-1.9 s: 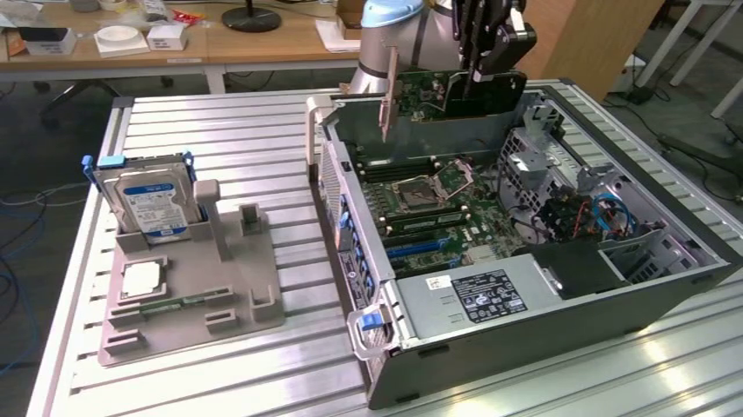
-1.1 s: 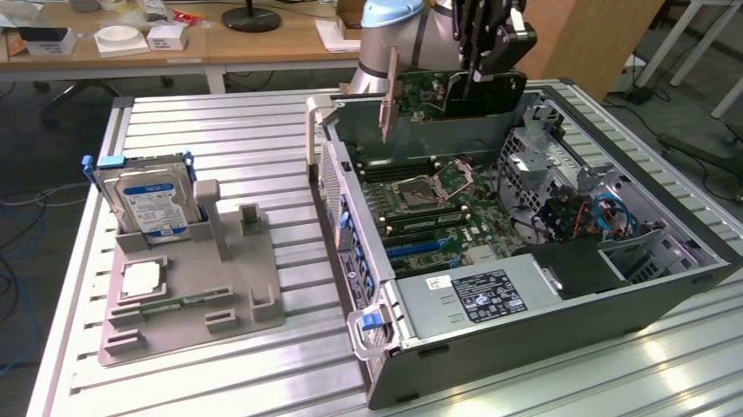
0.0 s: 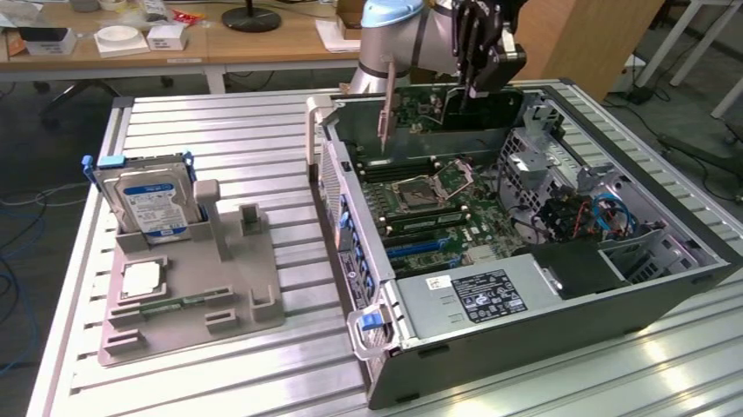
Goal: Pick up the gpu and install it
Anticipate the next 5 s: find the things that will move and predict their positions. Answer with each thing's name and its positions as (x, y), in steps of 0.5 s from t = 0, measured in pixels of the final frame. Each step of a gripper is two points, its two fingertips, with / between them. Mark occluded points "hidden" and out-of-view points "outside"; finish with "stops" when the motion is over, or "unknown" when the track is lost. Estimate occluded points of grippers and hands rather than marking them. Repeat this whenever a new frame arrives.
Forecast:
graphics card: (450, 110) (450, 117) (449, 123) (447, 130) (445, 135) (442, 141) (440, 146) (437, 150) (435, 155) (435, 160) (434, 167)
gripper: (463, 105)/(467, 113) (461, 112)/(466, 121) (460, 119)/(464, 128) (458, 125)/(461, 134) (455, 131)/(459, 140) (452, 137)/(457, 146) (450, 142)/(455, 151) (445, 145)/(449, 154) (445, 150)/(450, 159) (444, 154)/(449, 163) (442, 160)/(447, 169)

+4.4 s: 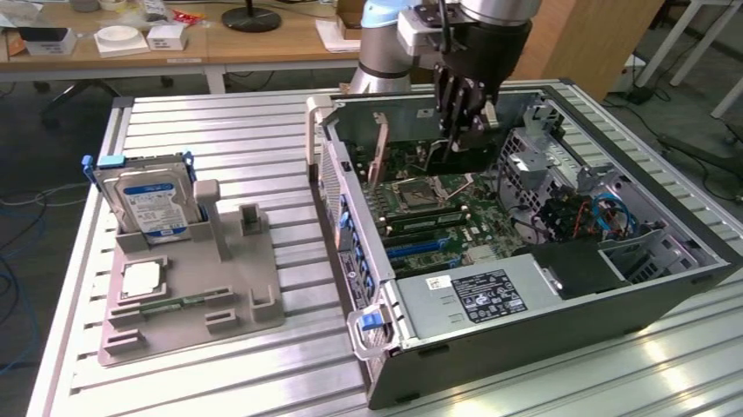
graphics card: (435, 159) (434, 165) (433, 171) (433, 175) (434, 180) (434, 184) (434, 189) (435, 193) (435, 198) (435, 202) (434, 206)
gripper: (444, 153)/(449, 162) (443, 159)/(448, 168) (441, 165)/(446, 173) (442, 170)/(447, 179) (442, 174)/(446, 183) (441, 178)/(446, 187) (443, 183)/(447, 192) (441, 188)/(446, 197) (440, 192)/(445, 201) (442, 197)/(447, 207) (442, 200)/(446, 209)

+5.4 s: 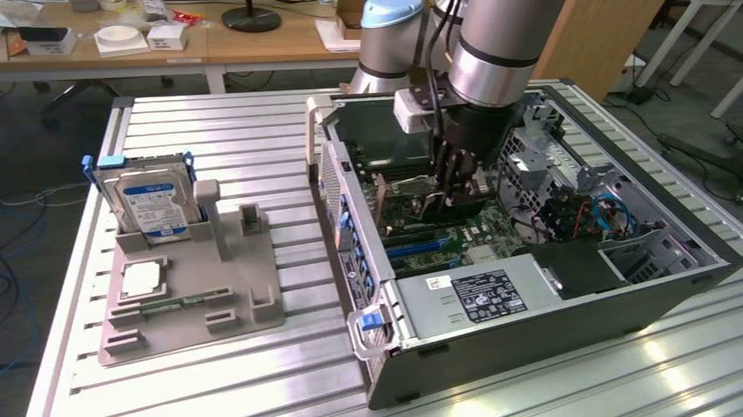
graphics card: (432, 210) (429, 213) (427, 215) (426, 218) (425, 221) (424, 224) (423, 227) (421, 228) stops
gripper: (440, 203)/(444, 213) (437, 207)/(441, 216) (435, 210)/(440, 219) (434, 212)/(438, 221) (432, 214)/(436, 224) (430, 217)/(435, 226) (428, 220)/(433, 229) (427, 222)/(431, 231) stops

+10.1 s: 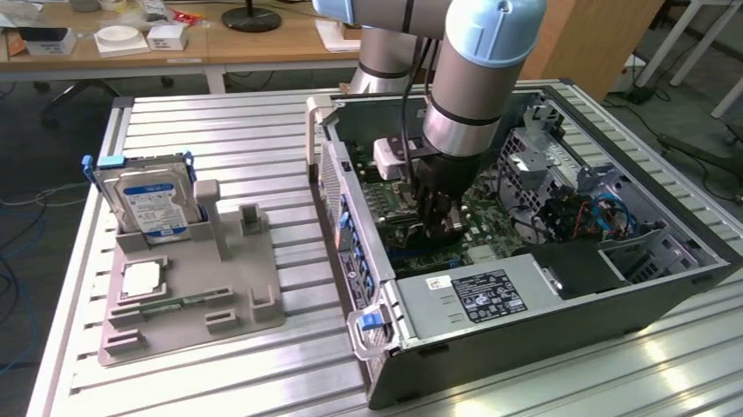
gripper: (422, 233)/(426, 242) (421, 234)/(425, 243) (421, 235)/(425, 244) (421, 235)/(425, 244) (421, 235)/(425, 244) (421, 235)/(425, 244) (421, 235)/(425, 244) (421, 230)/(427, 244) (422, 225)/(428, 238) (424, 219)/(430, 232) (426, 215)/(432, 228)

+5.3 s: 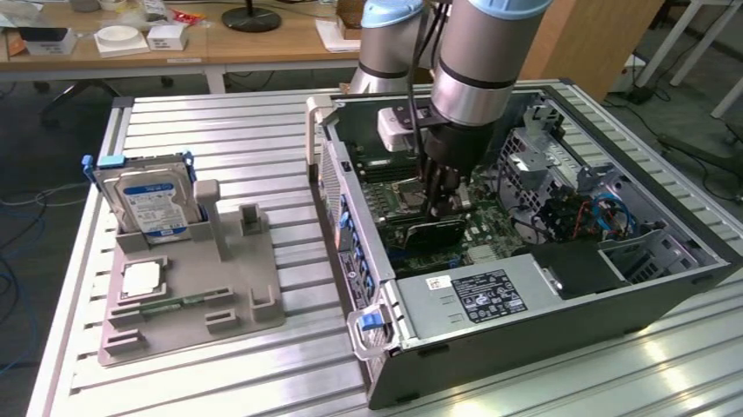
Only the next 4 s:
gripper: (426, 214)/(432, 227) (430, 219)/(430, 219) (430, 219)/(430, 219) (430, 219)/(430, 219) (429, 219)/(430, 219) (422, 220)/(422, 220) (417, 221)/(417, 222) (408, 224)/(408, 224) (403, 224)/(403, 225)

